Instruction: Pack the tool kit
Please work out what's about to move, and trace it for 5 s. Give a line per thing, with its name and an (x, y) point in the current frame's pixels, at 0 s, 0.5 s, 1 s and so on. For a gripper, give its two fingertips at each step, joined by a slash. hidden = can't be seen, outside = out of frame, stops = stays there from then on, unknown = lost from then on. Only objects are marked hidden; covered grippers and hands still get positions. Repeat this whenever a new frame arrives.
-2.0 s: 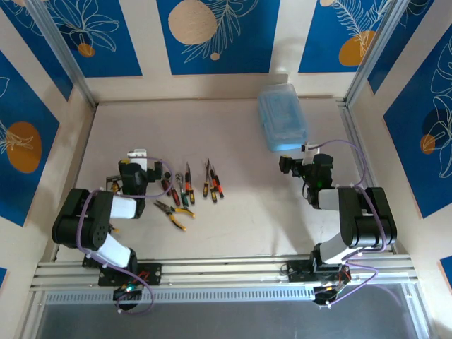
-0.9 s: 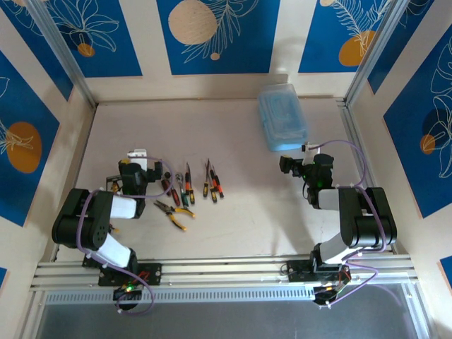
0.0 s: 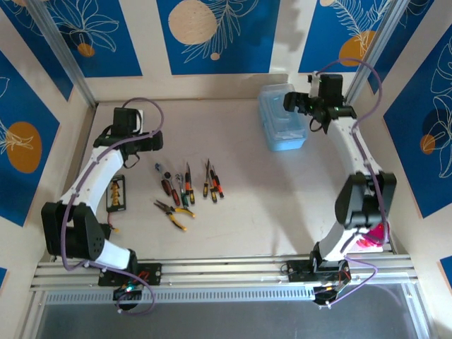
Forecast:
blue toolbox with clear lid: (283, 118) (283, 118) (283, 119) (270, 150) (262, 167) (258, 171) (258, 171) (251, 170) (249, 170) (245, 169) (246, 169)
robot's left gripper: (130, 141)/(156, 139) (134, 158)/(159, 156) (136, 161)/(161, 159) (144, 162)/(169, 161) (154, 164)/(178, 166) (156, 165)/(181, 166) (159, 167)/(183, 168) (160, 165)/(185, 167) (162, 164)/(186, 166) (172, 163)/(195, 166) (197, 166)/(219, 173)
robot's right gripper: (290, 101)/(314, 103) (283, 101)/(305, 101) (284, 110)/(299, 111) (274, 144)/(291, 146) (268, 160)/(282, 165) (270, 165)/(277, 173) (270, 165)/(277, 174) (269, 177)/(279, 188) (269, 176)/(280, 188) (264, 168)/(277, 178) (264, 166)/(277, 176)

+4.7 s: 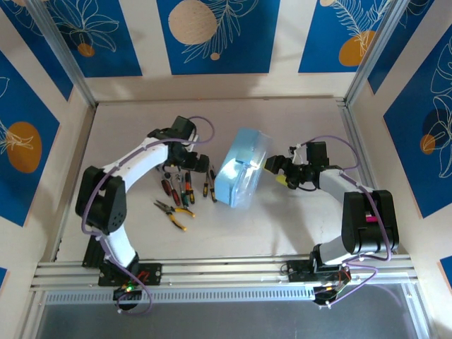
blue toolbox with clear lid: (243, 168) (248, 169) (252, 170) (260, 168) (261, 168) (264, 168) stops
robot's left gripper: (180, 164)/(203, 168) (199, 166)/(221, 173) (201, 168)/(223, 176) (210, 170)/(231, 180) (212, 167)/(233, 177) (215, 163)/(237, 173) (218, 161)/(239, 170) (218, 160)/(240, 170) stops
robot's right gripper: (264, 168)/(276, 178) (265, 164)/(278, 175) (267, 159)/(281, 170) (268, 152)/(282, 161) (270, 151)/(284, 162) (274, 151)/(286, 162) (278, 152)/(288, 165) (279, 154)/(289, 167) (280, 155)/(290, 169) (281, 158)/(291, 173) (282, 161)/(293, 176)

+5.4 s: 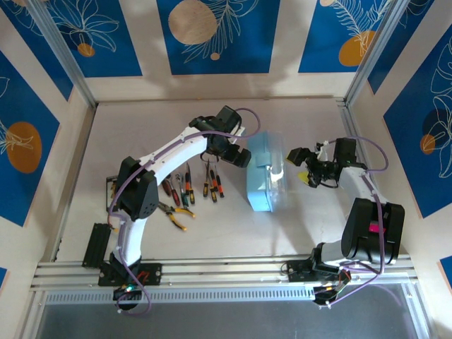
robot's left gripper: (223, 154)/(244, 163) (222, 152)/(244, 160) (229, 148)/(251, 153) (248, 158)/(266, 153) (251, 156)/(268, 150) (250, 160)/(268, 154) (254, 159)/(272, 152) (255, 159)/(273, 152) (260, 156)/(274, 148) stops
robot's right gripper: (286, 159)/(298, 174) (287, 157)/(299, 170) (279, 159)/(291, 169) (276, 157)/(286, 165) (273, 157)/(282, 164) (271, 157)/(281, 164) (270, 156)/(280, 164) (270, 156)/(279, 163) (273, 152)/(282, 160) (274, 152)/(284, 159) (273, 148)/(286, 160)

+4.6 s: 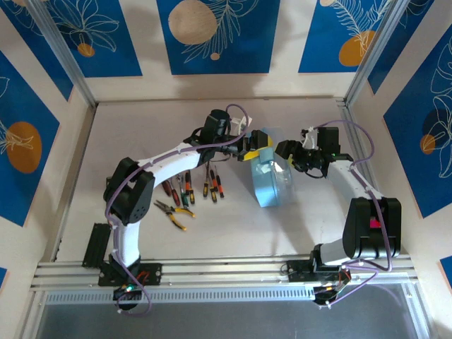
robot's left gripper: (260, 155)/(272, 146) (262, 154)/(273, 146) (263, 155)/(274, 147) (255, 156)/(269, 149) (255, 157)/(270, 149) (259, 156)/(274, 147) (262, 155)/(277, 145) (264, 153)/(278, 143) (267, 150)/(278, 139) (272, 150)/(281, 138) (262, 153)/(268, 144)
robot's right gripper: (275, 151)/(284, 159) (273, 148)/(286, 160) (273, 147)/(286, 160) (276, 149)/(286, 160) (279, 151)/(285, 159) (279, 152)/(285, 159) (280, 151)/(286, 157) (281, 150)/(287, 156) (284, 148)/(290, 154) (282, 148)/(288, 154) (278, 148)/(285, 154)

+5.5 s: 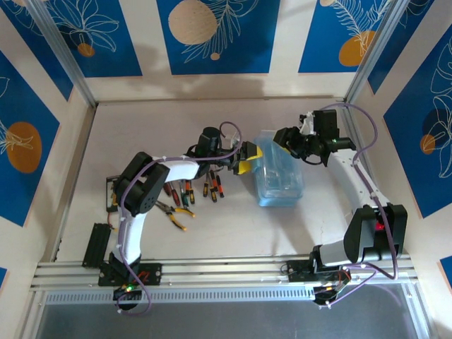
blue toolbox with clear lid: (278, 169) (276, 169) (275, 169) (275, 169) (273, 167) (270, 165) (269, 164) (268, 163) (267, 163) stops
robot's left gripper: (254, 167)/(262, 156) (239, 174)/(250, 163) (225, 162)/(243, 158) (217, 164)/(237, 161) (217, 164)/(237, 161) (223, 159)/(243, 156) (226, 157)/(246, 155) (250, 155)/(268, 154) (263, 149)/(278, 146) (266, 147)/(281, 142) (272, 141)/(286, 136)
robot's right gripper: (274, 140)/(281, 146) (278, 144)/(294, 152) (276, 159)/(299, 164) (277, 161)/(293, 164) (282, 158)/(295, 164) (286, 156)/(292, 165) (287, 156)/(292, 165) (285, 155)/(290, 165) (281, 153)/(289, 164) (293, 147)/(308, 159) (279, 164)/(302, 164)

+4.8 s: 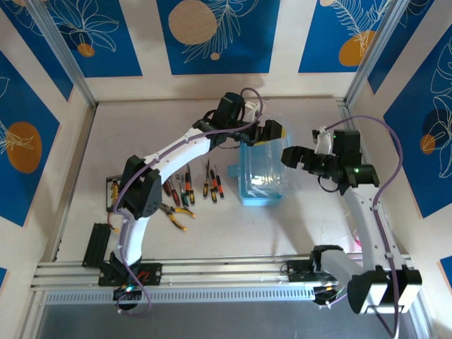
blue toolbox with clear lid: (264, 162) (265, 162) (265, 162) (264, 162) (265, 162) (265, 162) (270, 163) (280, 168) stops
robot's left gripper: (270, 141)/(285, 136) (274, 140)/(288, 135) (274, 140)/(288, 136) (232, 132)/(251, 131) (216, 163)/(237, 163) (220, 172)/(241, 172) (221, 172)/(242, 173) (221, 172)/(241, 173) (214, 158)/(236, 161) (177, 167)/(201, 167) (157, 183)/(182, 180)
robot's right gripper: (284, 155)/(305, 160) (272, 172)/(297, 168) (272, 174)/(297, 168) (274, 172)/(298, 167) (275, 171)/(299, 166) (275, 171)/(299, 166) (289, 164)/(313, 163) (304, 167)/(328, 169) (290, 168)/(317, 169) (271, 161)/(297, 160) (259, 159)/(283, 157)

